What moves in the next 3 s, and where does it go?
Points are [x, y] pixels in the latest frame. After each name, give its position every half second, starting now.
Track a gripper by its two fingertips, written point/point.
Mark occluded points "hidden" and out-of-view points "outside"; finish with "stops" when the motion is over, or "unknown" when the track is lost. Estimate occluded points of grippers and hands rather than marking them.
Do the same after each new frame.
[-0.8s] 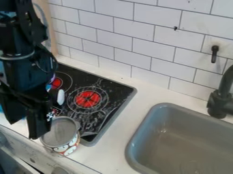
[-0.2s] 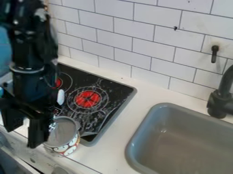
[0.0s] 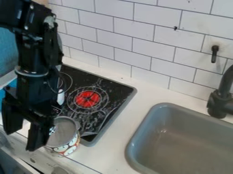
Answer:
small patterned metal pot: [61, 137] [61, 137] [65, 132] [77, 121] [89, 110] [97, 99] [100, 93]
black robot gripper: [10, 133]/[33, 150] [13, 139]/[34, 155] [22, 140]/[43, 154] [39, 134]/[62, 145] [57, 129]/[81, 136] [70, 112]/[93, 118] [74, 97]/[96, 105]

